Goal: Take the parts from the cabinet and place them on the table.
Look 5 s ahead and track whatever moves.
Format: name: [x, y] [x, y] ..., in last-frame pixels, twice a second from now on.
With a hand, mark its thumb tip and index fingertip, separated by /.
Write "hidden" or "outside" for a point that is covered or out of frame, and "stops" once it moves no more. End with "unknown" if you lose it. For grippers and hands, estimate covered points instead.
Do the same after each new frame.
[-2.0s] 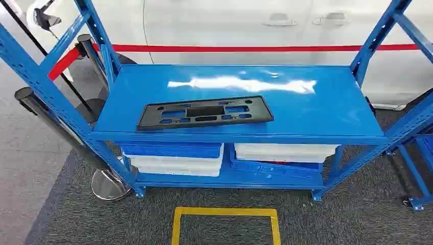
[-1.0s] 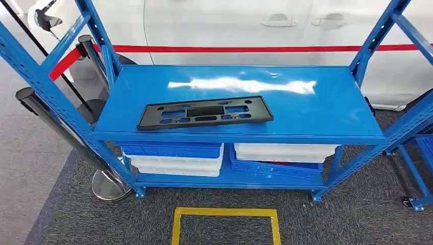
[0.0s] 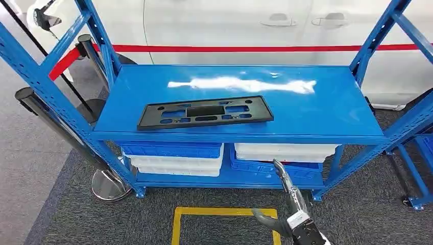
black license plate holder: [205, 112] [210, 112] [211, 112] [207, 112] [216, 113] [216, 119] [216, 134] [217, 145] [220, 150] [223, 151] [224, 150]
right robot hand: [253, 210]/[274, 160] [236, 229]/[246, 168] [231, 223]/[232, 173] [227, 206]/[220, 167] [221, 195]/[210, 162] [212, 193]/[200, 160] [212, 192]/[202, 155] [215, 188]/[207, 150] [220, 183]/[213, 143] [226, 177]/[218, 137] [232, 169]/[224, 135]

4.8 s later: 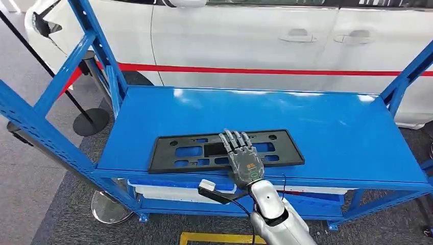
black license plate holder: [225, 150] [221, 149] [219, 147] [220, 148] [242, 143] [300, 126] [320, 153] [314, 210] [313, 222] stops
right robot hand: [229, 173]/[220, 134] [236, 162]/[230, 135] [241, 156]/[237, 137] [242, 156]/[238, 138] [250, 155]/[250, 136] [269, 149]/[281, 127] [276, 176]/[290, 153] [277, 224]/[285, 203] [277, 235]/[284, 214] stops

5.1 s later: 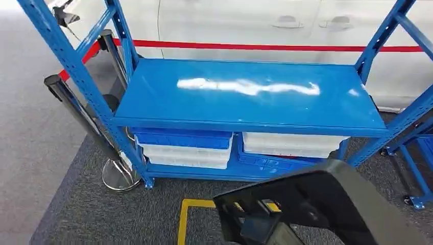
black license plate holder: [315, 219] [317, 215] [321, 212] [326, 209] [328, 207] [328, 206] [326, 205] [324, 205] [322, 209] [325, 211] [321, 212]
right robot hand: [279, 234]/[287, 214] [281, 231]/[288, 212] [284, 230]/[293, 211] [287, 229]/[297, 209] [289, 228]/[299, 209] [289, 228]/[299, 208] [288, 227]/[298, 207] [286, 227]/[296, 207] [285, 229]/[295, 210] [288, 231]/[298, 211] [286, 233]/[296, 213]

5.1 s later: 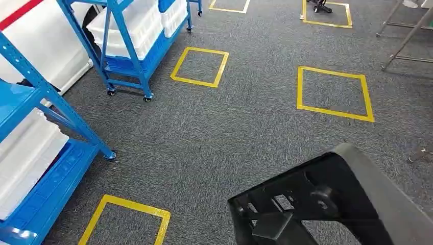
black license plate holder: [320, 213] [321, 213] [317, 212] [317, 210] [304, 211] [304, 204] [305, 201] [305, 200] [300, 200] [287, 200] [291, 197]
right robot hand: [285, 233]/[295, 213] [286, 233]/[296, 214] [283, 232]/[293, 213] [283, 231]/[293, 211] [275, 232]/[286, 213] [275, 228]/[286, 210] [276, 226]/[286, 208] [276, 226]/[286, 207] [274, 226]/[284, 207] [268, 227]/[279, 210] [270, 226]/[281, 208]

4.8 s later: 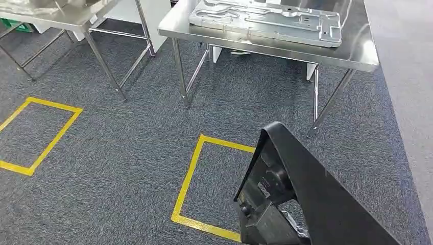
black license plate holder: [290, 198] [293, 196] [294, 192] [293, 158] [286, 132] [257, 134] [242, 134] [231, 134] [236, 132] [241, 130] [244, 130]
right robot hand: [270, 226]/[281, 208] [271, 225]/[281, 207] [271, 223]/[282, 206] [296, 200]/[302, 182] [311, 176]/[313, 157] [288, 155]/[287, 134] [273, 154]/[270, 133] [261, 152]/[257, 132] [261, 147]/[257, 127] [262, 142]/[257, 122] [262, 139]/[258, 119]

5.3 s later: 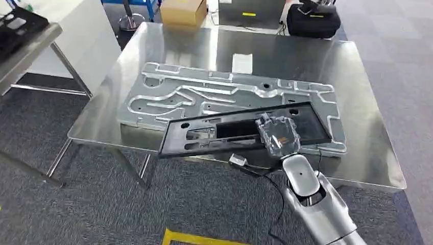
black license plate holder: [244, 131] [244, 132] [244, 131] [244, 132] [236, 137] [241, 138] [233, 140] [228, 139] [221, 135] [229, 128] [221, 120]
right robot hand: [262, 139]/[257, 120] [263, 141]/[258, 121] [262, 141]/[257, 121] [263, 141]/[258, 122] [256, 144]/[252, 104] [249, 148]/[255, 105] [239, 150]/[247, 107] [236, 150]/[245, 109] [234, 143]/[246, 107] [237, 141]/[250, 103] [237, 143]/[253, 103]

